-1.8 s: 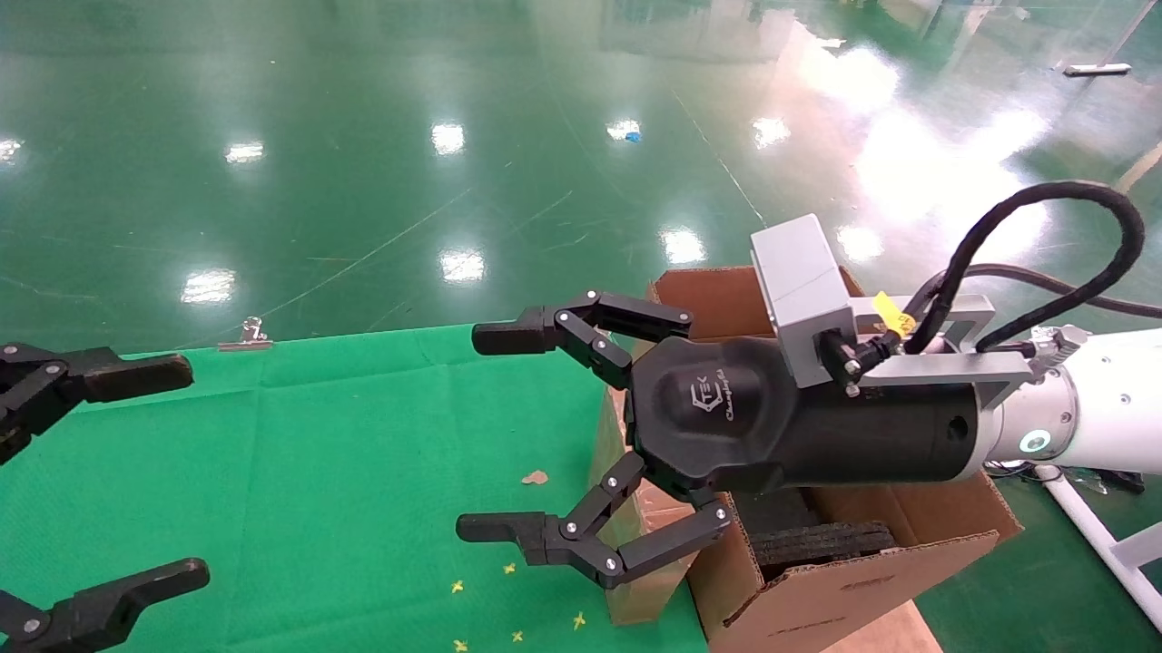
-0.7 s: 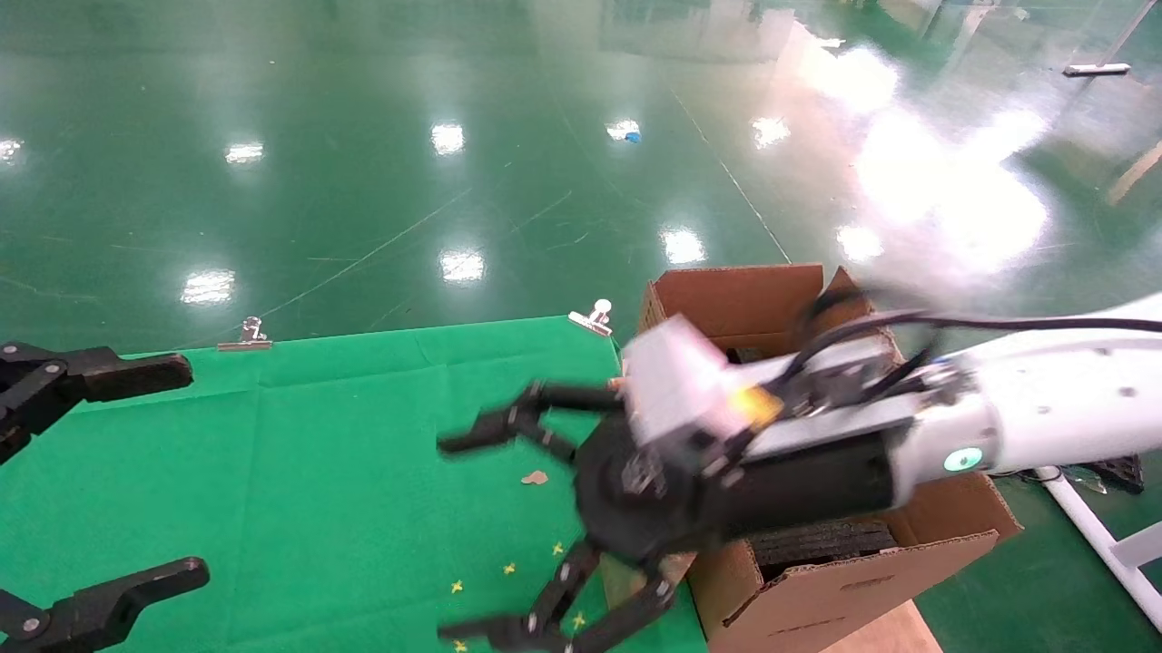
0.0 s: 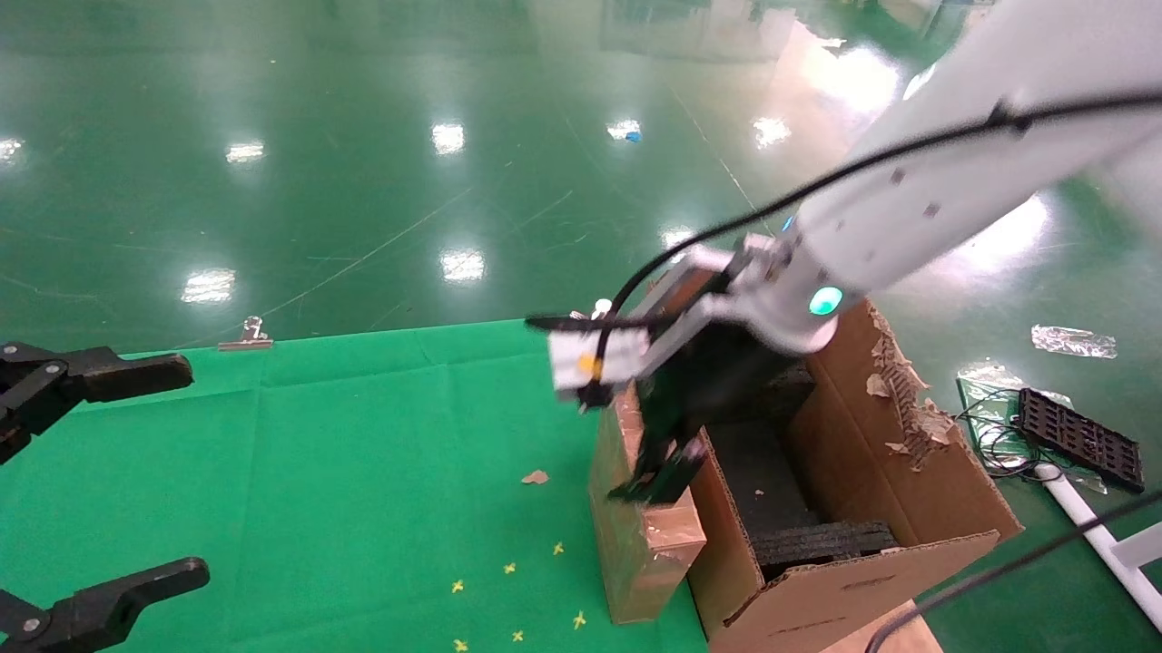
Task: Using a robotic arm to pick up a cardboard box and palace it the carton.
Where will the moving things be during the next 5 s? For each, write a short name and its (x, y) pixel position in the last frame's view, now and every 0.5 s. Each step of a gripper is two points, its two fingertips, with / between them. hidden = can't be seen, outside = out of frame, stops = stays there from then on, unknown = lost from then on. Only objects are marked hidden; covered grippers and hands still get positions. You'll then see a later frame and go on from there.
small brown cardboard box: (645, 501) (645, 501) (645, 501) (645, 501) (646, 501) (651, 501) (654, 502) (626, 334) (729, 248) (861, 326) (880, 407)
robot's left gripper: outside/(42, 459) outside/(42, 459) outside/(42, 459) outside/(42, 459) outside/(42, 459) outside/(43, 459) (67, 640)/(59, 470) (94, 587)/(88, 498) (101, 550)/(99, 527) (101, 543)/(101, 533) (100, 562)/(97, 517)
robot's right gripper: (598, 520)/(580, 432) (670, 504)/(646, 420) (669, 513)/(652, 429) (645, 481)/(678, 419) (625, 496)/(674, 453) (636, 515)/(683, 471) (649, 525)/(685, 489) (620, 399)/(637, 383) (759, 217)/(771, 211) (863, 343)/(875, 339) (893, 403)/(906, 400)

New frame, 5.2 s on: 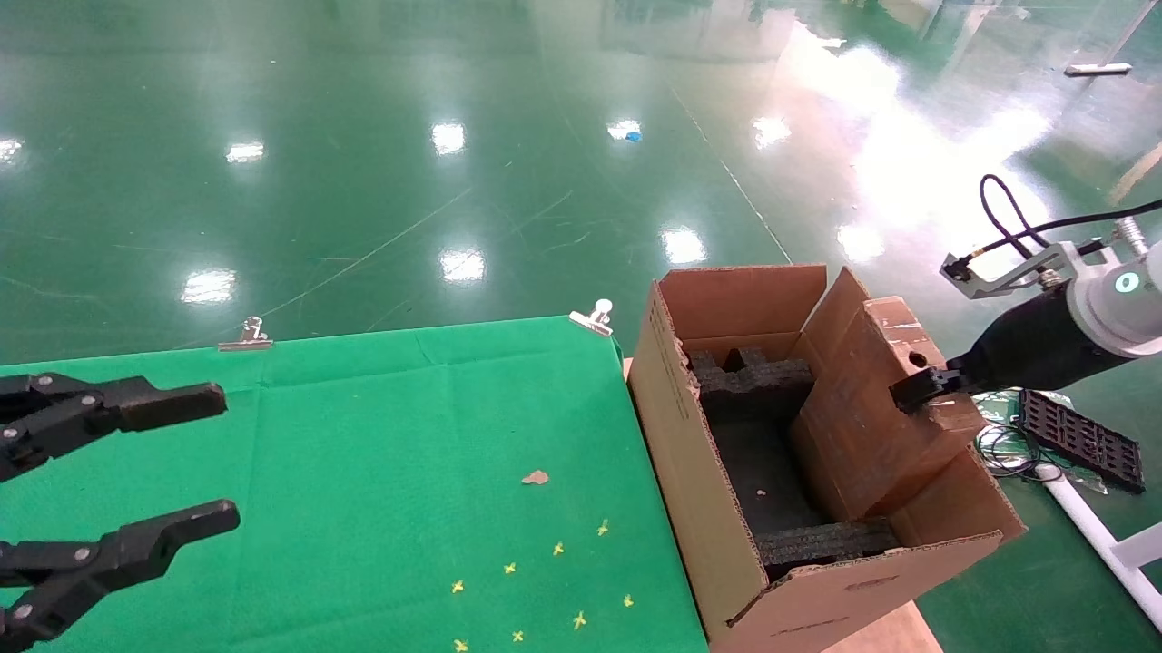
small brown cardboard box: (882, 412) (870, 435) (848, 459) (840, 461) (835, 464) (806, 486) stops
robot's left gripper: (96, 579)/(91, 504) (74, 629)/(66, 474) outside/(45, 461) stops
robot's right gripper: (897, 410)/(911, 407) (881, 442)/(894, 440) (851, 471)/(862, 468) (838, 482)/(848, 479) (841, 467)/(862, 462) (833, 394)/(875, 384) (846, 254)/(902, 236) (750, 267)/(797, 243) (628, 311)/(664, 274) (541, 366)/(568, 303) (491, 469)/(504, 351)

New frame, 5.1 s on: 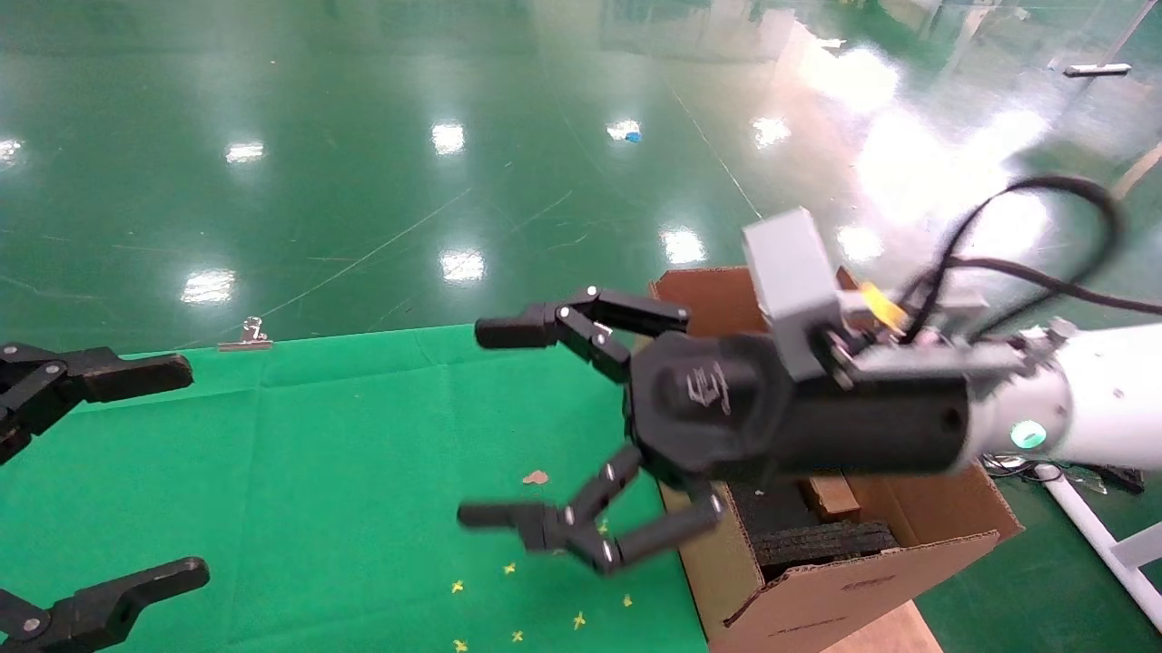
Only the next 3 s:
robot's right gripper: (487, 497)/(496, 365) (484, 549)/(487, 391) (485, 535)/(489, 385) stops

